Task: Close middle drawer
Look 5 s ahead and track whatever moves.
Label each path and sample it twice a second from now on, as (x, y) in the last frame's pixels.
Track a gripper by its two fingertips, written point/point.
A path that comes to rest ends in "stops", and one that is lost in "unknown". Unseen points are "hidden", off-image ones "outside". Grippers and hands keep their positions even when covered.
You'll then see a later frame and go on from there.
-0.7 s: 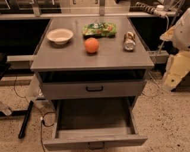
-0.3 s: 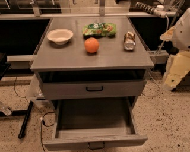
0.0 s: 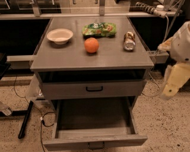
robot gripper: (159, 47)/(164, 98) (149, 77)/(154, 120) (141, 105)/(144, 130) (136, 124)/(138, 132) (137, 126)/(138, 130) (131, 129)/(132, 132) (128, 133)/(128, 137) (126, 137)/(127, 141) (125, 142)/(126, 145) (123, 144)/(124, 148) (122, 145)/(123, 148)

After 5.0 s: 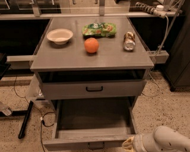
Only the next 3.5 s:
gray drawer with black handle: (95, 123) (95, 123) (95, 119) (94, 113) (94, 107) (94, 103) stops
robot gripper: (122, 145)/(123, 148) (122, 145)/(123, 148) (122, 137)/(123, 148) (121, 125)/(122, 148) (119, 119)/(120, 135) (118, 116)/(118, 124) (118, 112)/(119, 128) (118, 108)/(119, 133)

